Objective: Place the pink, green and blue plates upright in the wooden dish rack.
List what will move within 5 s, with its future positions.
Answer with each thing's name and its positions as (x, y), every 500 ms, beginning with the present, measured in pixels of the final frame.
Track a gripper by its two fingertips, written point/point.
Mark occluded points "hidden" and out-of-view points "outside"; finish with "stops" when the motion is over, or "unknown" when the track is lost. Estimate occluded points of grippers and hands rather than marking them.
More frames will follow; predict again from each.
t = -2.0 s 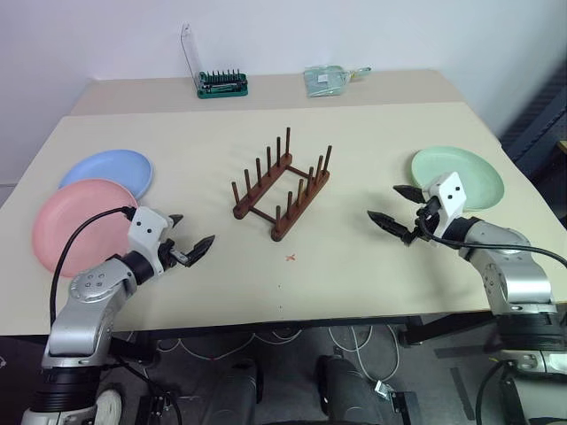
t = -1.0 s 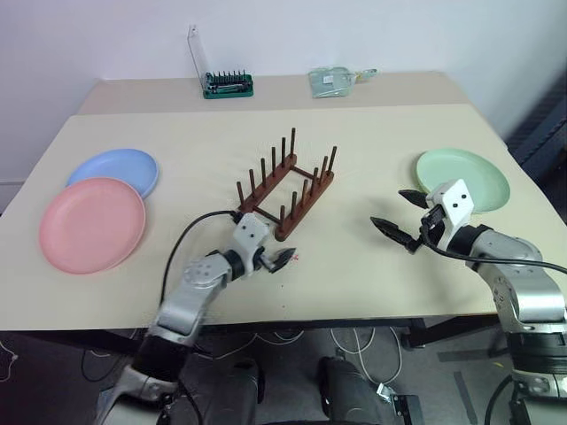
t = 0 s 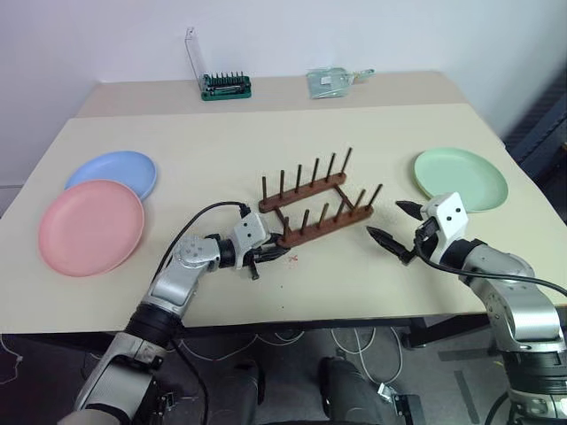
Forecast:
wooden dish rack: (317, 201) (323, 206) (329, 207) (325, 195) (323, 190) stops
pink plate: (88, 228) (88, 228) (88, 228) (88, 228) (88, 228) (88, 228) (88, 228) (88, 228) (105, 223) (165, 164) (249, 73)
left gripper: (283, 236)/(291, 249) (276, 221)/(288, 256) (278, 257)/(282, 265) (289, 232)/(294, 237) (279, 225)/(284, 230) (251, 205)/(256, 208) (11, 193)/(51, 174) (2, 237)/(64, 238) (50, 241)/(66, 240) (112, 172)/(118, 170) (188, 62)/(194, 61)
right gripper: (395, 202)/(366, 226) (403, 212)/(374, 237) (377, 237)/(372, 242) (365, 223)/(361, 228) (377, 217)/(373, 221) (400, 205)/(380, 225) (364, 208)/(346, 236) (353, 205)/(338, 233) (356, 210)/(340, 237) (338, 178)/(323, 214) (304, 122)/(293, 173)

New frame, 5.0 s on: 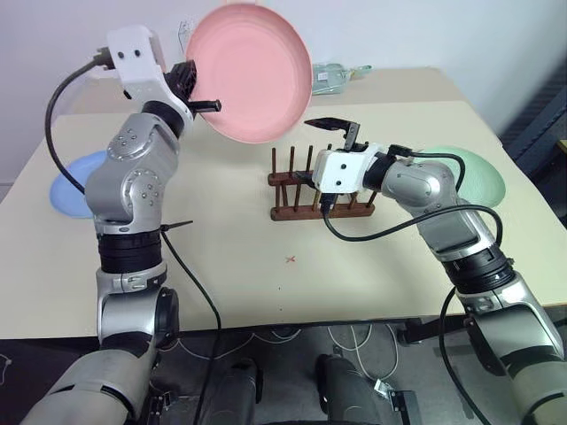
pink plate: (249, 73) (294, 67) (338, 62) (377, 54) (378, 111) (377, 141) (376, 154) stops
green plate: (458, 179) (458, 179) (458, 179) (458, 179) (458, 179) (458, 179) (458, 179) (465, 178) (449, 162) (383, 126) (331, 104)
left gripper: (188, 62)/(194, 61) (168, 49)/(193, 42) (148, 35)/(191, 23) (188, 117)/(230, 135) (235, 180)/(262, 207) (254, 189)/(278, 220) (268, 194)/(293, 225) (279, 197)/(304, 229) (278, 200)/(303, 230) stops
right gripper: (304, 122)/(293, 173) (321, 117)/(314, 149) (339, 112)/(334, 125) (383, 92)/(365, 98) (386, 118)/(374, 122) (417, 116)/(398, 118) (456, 136)/(428, 143) (453, 195)/(436, 208) (441, 179)/(434, 183) (386, 136)/(376, 140) (342, 105)/(331, 108)

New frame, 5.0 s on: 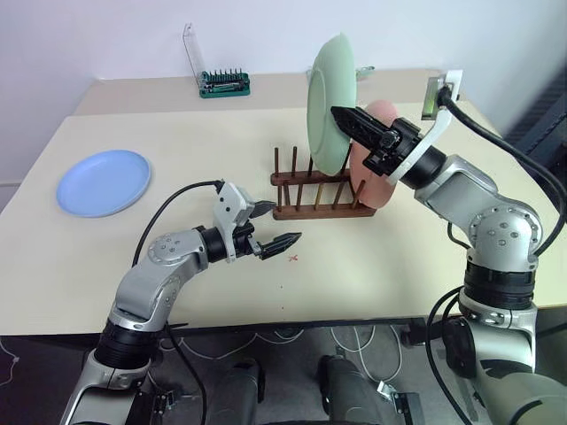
green plate: (331, 104) (331, 141) (331, 156) stops
blue plate: (101, 183) (101, 183) (101, 183) (101, 183) (101, 182) (135, 141) (196, 78) (226, 65) (256, 51) (255, 33) (237, 40)
left gripper: (276, 204)/(302, 234) (276, 204)/(301, 233) (258, 188)/(286, 212) (155, 174)/(187, 182) (60, 195)/(82, 190) (109, 168)/(115, 166) (152, 108)/(157, 105) (176, 90)/(182, 87) (201, 72)/(208, 70) (99, 62)/(136, 42) (94, 151)/(136, 144)
right gripper: (342, 105)/(331, 108) (337, 115)/(326, 117) (342, 99)/(321, 117) (319, 84)/(289, 130) (277, 109)/(255, 159) (282, 109)/(261, 159) (279, 107)/(263, 152) (272, 111)/(265, 139) (265, 114)/(266, 125) (247, 98)/(247, 104) (234, 71)/(218, 80)

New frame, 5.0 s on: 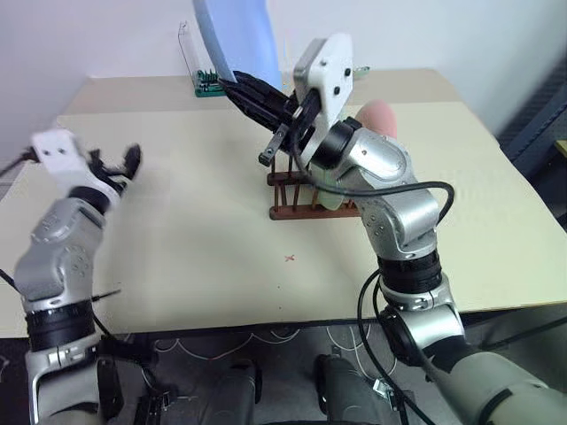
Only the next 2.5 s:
blue plate: (237, 40) (253, 100) (275, 130) (279, 153) (283, 157) (288, 157)
left gripper: (94, 151)/(136, 144) (178, 183)/(210, 194) (200, 199)/(228, 215) (212, 212)/(239, 231) (216, 216)/(242, 235) (221, 220)/(245, 240)
right gripper: (234, 71)/(218, 80) (254, 106)/(240, 109) (272, 114)/(260, 115) (268, 112)/(257, 113) (285, 96)/(253, 110) (397, 98)/(360, 132)

